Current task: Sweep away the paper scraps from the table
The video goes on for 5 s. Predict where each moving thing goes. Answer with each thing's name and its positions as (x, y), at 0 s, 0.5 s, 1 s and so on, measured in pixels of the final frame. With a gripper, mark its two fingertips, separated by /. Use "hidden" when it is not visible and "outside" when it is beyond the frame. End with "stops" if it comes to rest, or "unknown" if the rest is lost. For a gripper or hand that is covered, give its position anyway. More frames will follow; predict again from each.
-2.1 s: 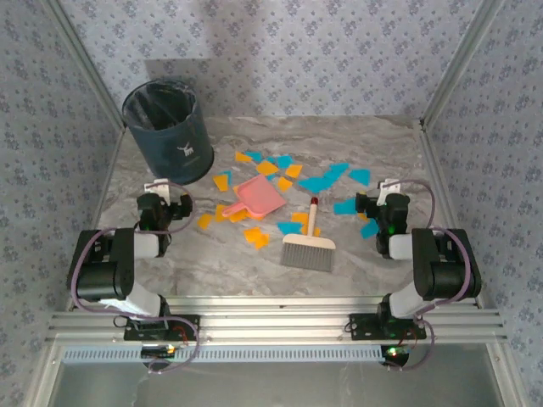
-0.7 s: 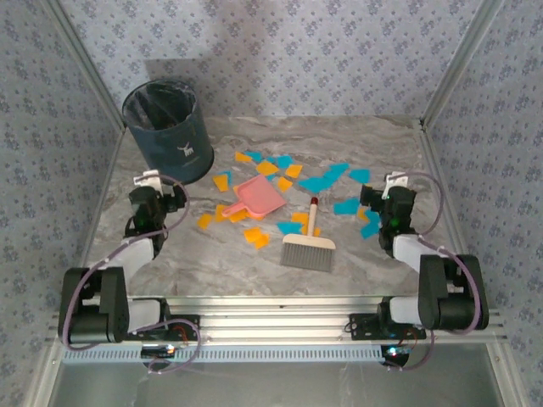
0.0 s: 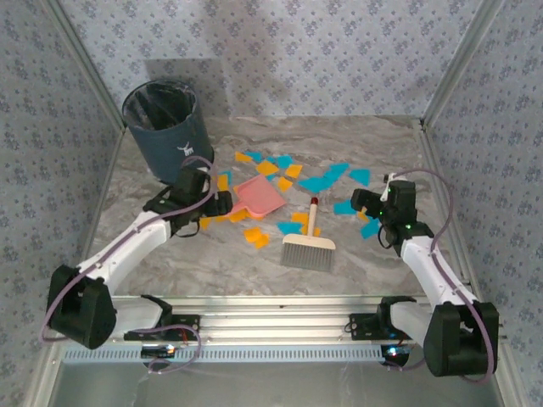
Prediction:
wooden hand brush: (309, 246) (309, 246) (309, 246) (309, 246) (309, 246) (307, 245) (304, 241) (304, 232) (290, 228) stops
robot's left gripper: (199, 204)/(226, 200) (253, 207)/(273, 209) (290, 212)/(304, 215) (303, 220)/(314, 223) (305, 223)/(315, 225) (305, 226)/(315, 228) (307, 227)/(313, 228) (312, 211)/(316, 213) (298, 204)/(302, 207) (304, 203)/(307, 207) (306, 203)/(309, 207)
robot's right gripper: (358, 194)/(387, 202) (352, 201)/(380, 207) (353, 207)/(381, 214) (354, 210)/(383, 217) (354, 211)/(382, 218) (354, 213)/(383, 220) (354, 213)/(382, 221) (353, 210)/(377, 221) (343, 197)/(360, 207) (323, 193)/(333, 199) (312, 190)/(318, 194)

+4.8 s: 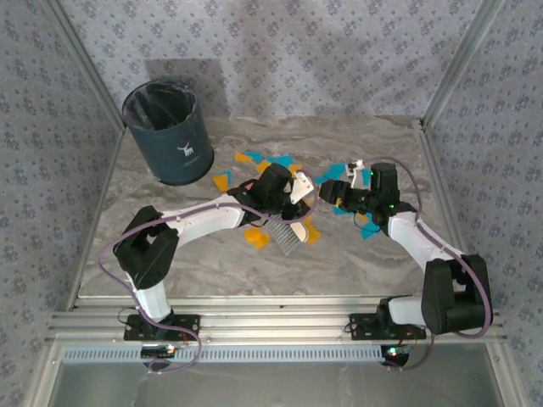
wooden hand brush: (292, 226) (293, 226) (294, 226) (295, 226) (311, 215) (324, 214) (329, 216) stops
robot's left gripper: (306, 203)/(309, 207) (306, 203)/(309, 207) (306, 203)/(309, 207) (304, 200)/(312, 211) (275, 185)/(285, 198) (234, 190)/(246, 201) (221, 195)/(233, 207) (223, 202)/(235, 214) (227, 205)/(236, 215) (229, 210)/(237, 219) (232, 214)/(239, 221)
robot's right gripper: (316, 190)/(324, 195) (306, 191)/(312, 194) (303, 192)/(308, 195) (305, 191)/(309, 193) (324, 184)/(328, 186) (341, 186)/(344, 188) (345, 187)/(348, 189) stops

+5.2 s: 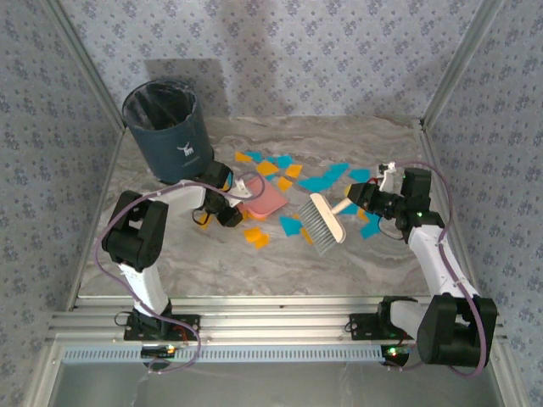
wooden hand brush: (329, 219) (331, 219) (328, 220) (308, 225) (298, 226) (317, 219) (331, 217) (348, 218) (359, 219) (361, 219) (355, 220)
pink dustpan: (259, 198) (262, 198) (263, 197) (257, 193) (256, 203) (261, 215) (268, 224) (281, 229) (288, 232) stops
blue paper scrap: (291, 226) (291, 226) (291, 226) hidden hidden hidden hidden (325, 220) stops
orange paper scrap: (311, 233) (311, 233) (311, 233) hidden (311, 233) hidden hidden (334, 235) stops
orange paper scrap: (301, 217) (301, 217) (301, 217) hidden hidden hidden hidden (335, 215) stops
robot's left gripper: (234, 215)/(238, 221) (236, 213)/(240, 218) (232, 210)/(236, 215) (225, 208)/(228, 214) (222, 218)/(226, 224) (227, 228)/(230, 235) (232, 234)/(234, 241) (246, 236)/(248, 242) (254, 237)/(255, 243) (257, 235)/(258, 241) (261, 233)/(263, 239)
robot's right gripper: (345, 191)/(348, 193) (345, 192)/(348, 194) (349, 193)/(353, 196) (326, 194)/(329, 196) (310, 197)/(314, 199) (329, 193)/(334, 195) (345, 195)/(351, 197) (357, 189)/(363, 190) (370, 197)/(377, 198) (365, 200)/(373, 200) (355, 199)/(363, 200)

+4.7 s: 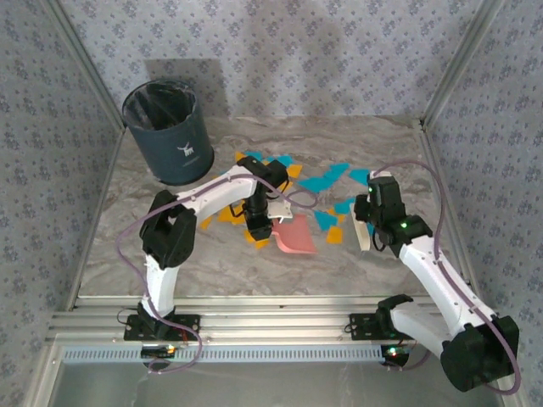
wooden hand brush: (362, 220) (350, 221) (341, 221) (338, 219) (344, 220) (349, 223) (341, 223) (330, 222) (336, 223) (360, 223) (391, 223)
pink dustpan: (289, 234) (293, 232) (296, 231) (297, 231) (296, 231) (293, 234) (293, 237) (293, 237) (295, 235) (299, 233) (304, 231)
blue paper scrap: (325, 220) (321, 221) (318, 225) (314, 236) (312, 241) (309, 243) (309, 246) (309, 247) (310, 244) (313, 241) (318, 239)
orange paper scrap: (334, 235) (332, 236) (329, 237) (325, 239) (325, 239) (327, 238) (322, 237) (310, 236) (308, 233) (310, 231) (315, 228)
orange paper scrap: (336, 215) (329, 214) (320, 211) (308, 208) (302, 205) stops
robot's left gripper: (259, 233)/(261, 239) (263, 232)/(265, 237) (264, 233)/(266, 239) (265, 232)/(268, 238) (264, 235)/(266, 241) (261, 237)/(263, 243) (260, 240)/(262, 245) (260, 241)/(262, 247) (263, 239)/(265, 245) (267, 237)/(269, 242) (272, 234)/(275, 240)
robot's right gripper: (361, 200)/(369, 201) (350, 199)/(358, 200) (338, 199)/(345, 199) (332, 200)/(339, 200) (350, 196)/(357, 197) (348, 203)/(356, 203) (343, 202)/(350, 203) (331, 201)/(338, 202) (333, 201)/(340, 202) (369, 201)/(376, 202) (397, 201)/(405, 203)

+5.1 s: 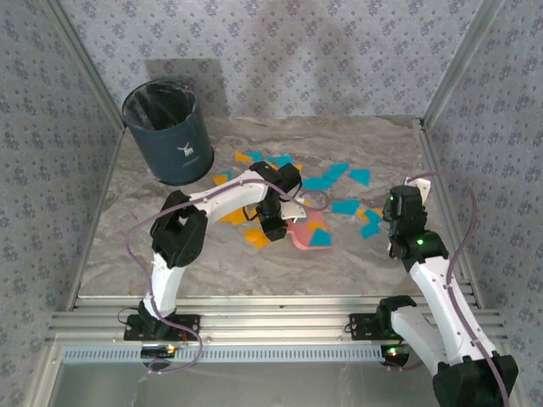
wooden hand brush: (395, 222) (392, 221) (381, 220) (364, 222) (350, 221) (339, 220) (337, 218) (346, 216) (341, 219) (333, 221) (339, 220)
blue paper scrap: (320, 238) (322, 240) (322, 240) (322, 240) (320, 240) (317, 241) (314, 240) (314, 240) (314, 240) (312, 239) (307, 235)
orange paper scrap: (316, 227) (318, 229) (318, 229) (318, 229) (315, 229) (310, 230) (306, 230) (305, 230) (305, 230) (302, 230) (296, 228)
blue paper scrap: (345, 207) (345, 207) (345, 207) (340, 206) (335, 205) (330, 202) stops
orange paper scrap: (363, 215) (363, 215) (363, 215) hidden hidden hidden (311, 208) (309, 209) (308, 208) (307, 207) (303, 205)
blue paper scrap: (370, 229) (370, 229) (369, 229) (356, 233) (341, 233) (324, 229) (313, 227) (312, 226) (312, 226) (311, 227) (306, 226)
robot's right gripper: (401, 201)/(409, 203) (395, 200)/(402, 202) (378, 199)/(385, 199) (357, 202)/(364, 202) (342, 201)/(349, 200) (331, 199)/(338, 198) (330, 197)/(337, 196) (347, 195)/(354, 195) (337, 199)/(344, 198) (326, 202)/(333, 201) (337, 200)/(344, 200)

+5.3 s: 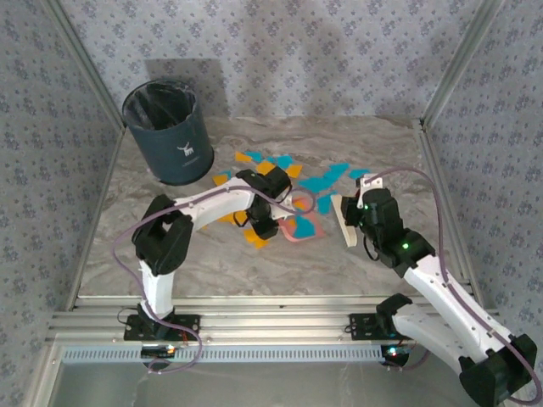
pink dustpan: (296, 220) (289, 187) (277, 151) (249, 117) (209, 95) (189, 90) (182, 89) (182, 87) (181, 85) (179, 84) (176, 83)
blue paper scrap: (304, 230) (299, 194) (285, 156) (256, 120) (215, 96) (194, 89) (184, 89) (180, 92) hidden hidden hidden
orange paper scrap: (294, 224) (286, 192) (272, 160) (245, 128) (211, 108) hidden hidden hidden hidden hidden hidden
orange paper scrap: (300, 204) (283, 170) (267, 139) (237, 110) (195, 98) (177, 100) hidden hidden hidden hidden hidden
blue paper scrap: (303, 223) (293, 186) (279, 151) (249, 117) (208, 99) (188, 96) (181, 97) hidden hidden hidden hidden
robot's left gripper: (264, 229)/(268, 235) (259, 208)/(264, 212) (253, 181)/(259, 183) (234, 154)/(241, 155) (206, 134)/(212, 132) (192, 126)/(196, 122) (194, 124)/(196, 118) (196, 119)/(197, 112) (196, 113)/(195, 106) (194, 108)/(192, 101) (193, 105)/(189, 98)

